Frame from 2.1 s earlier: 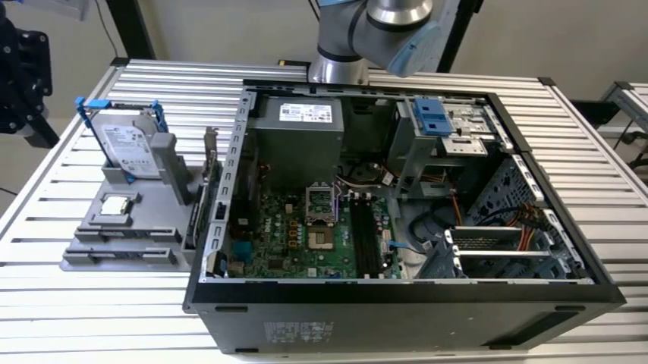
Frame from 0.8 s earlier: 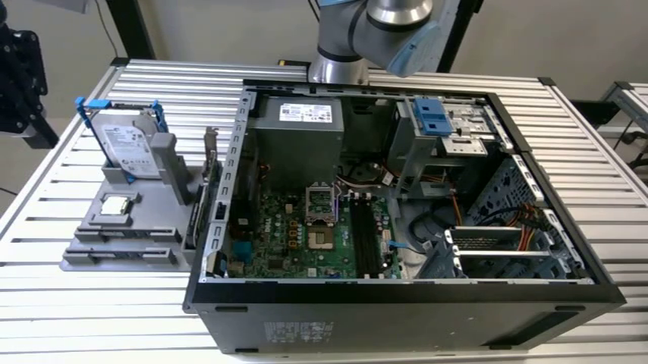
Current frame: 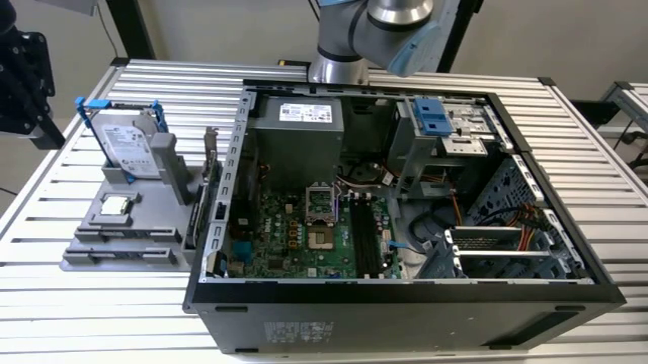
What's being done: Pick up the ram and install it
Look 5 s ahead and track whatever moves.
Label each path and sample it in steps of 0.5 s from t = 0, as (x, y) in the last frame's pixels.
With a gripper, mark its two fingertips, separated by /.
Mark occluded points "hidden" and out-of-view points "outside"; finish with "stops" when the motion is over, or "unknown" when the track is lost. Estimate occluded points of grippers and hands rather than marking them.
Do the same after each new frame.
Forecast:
gripper: (54, 143)/(54, 143) (54, 144)/(54, 144) (62, 107)/(30, 167) (62, 107)/(30, 167) (62, 107)/(30, 167) (63, 107)/(31, 168) (66, 112)/(34, 172) (69, 117)/(38, 177) (72, 121)/(41, 181) stops

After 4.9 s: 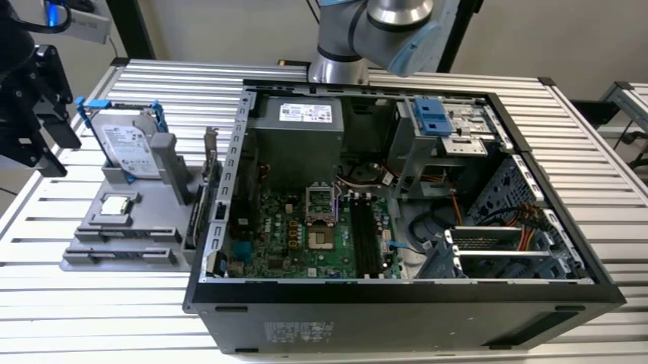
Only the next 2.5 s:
gripper: (73, 123)/(43, 183) (76, 128)/(47, 188) (79, 133)/(51, 192) (81, 137)/(53, 196) (84, 142)/(57, 201) (87, 147)/(60, 206)

